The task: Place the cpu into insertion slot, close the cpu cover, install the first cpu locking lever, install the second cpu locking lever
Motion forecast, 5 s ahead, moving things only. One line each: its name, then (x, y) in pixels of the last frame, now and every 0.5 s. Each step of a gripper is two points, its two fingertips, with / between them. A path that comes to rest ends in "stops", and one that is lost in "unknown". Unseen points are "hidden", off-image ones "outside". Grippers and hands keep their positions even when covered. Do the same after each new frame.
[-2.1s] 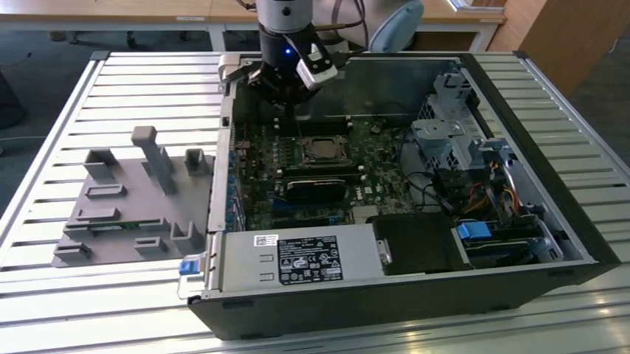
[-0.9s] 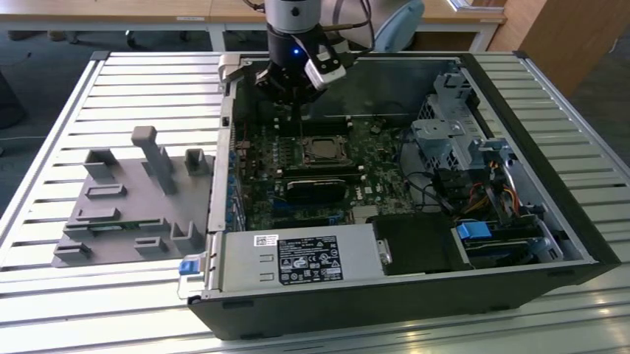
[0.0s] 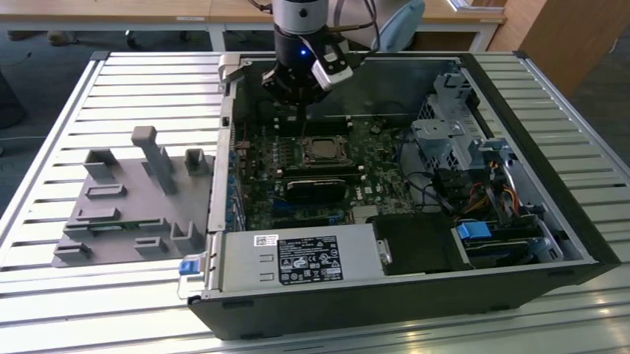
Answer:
metal CPU locking lever: (304, 125) (309, 127) (313, 128) stops
gripper: (303, 136)/(302, 136) (307, 136)/(306, 137) (310, 136)/(309, 136) (310, 134)/(309, 134) (311, 136)/(310, 136) (314, 137)/(313, 137) (316, 138)/(315, 138) (317, 139)/(316, 139) (319, 140)/(318, 140) stops

